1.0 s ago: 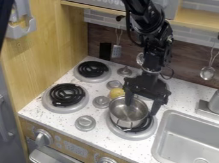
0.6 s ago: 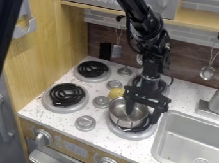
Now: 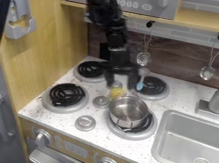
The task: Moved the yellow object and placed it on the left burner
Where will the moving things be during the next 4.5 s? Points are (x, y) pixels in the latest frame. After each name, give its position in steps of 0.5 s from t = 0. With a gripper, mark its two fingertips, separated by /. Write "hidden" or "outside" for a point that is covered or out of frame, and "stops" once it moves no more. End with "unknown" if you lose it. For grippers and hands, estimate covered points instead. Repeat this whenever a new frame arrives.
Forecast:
yellow toy potato: (117, 94) (117, 94) (117, 94) (117, 93) (118, 93) (116, 89) (94, 83) (70, 91) (69, 91) (67, 91)
black robot gripper: (110, 85)/(131, 89) (99, 77)/(117, 84) (102, 86)/(119, 92) (106, 91)/(121, 95) (110, 93)/(124, 96) (109, 92)/(123, 94) (87, 87)/(101, 89) (62, 96)/(78, 97) (60, 96)/(79, 98) (57, 90)/(77, 93)

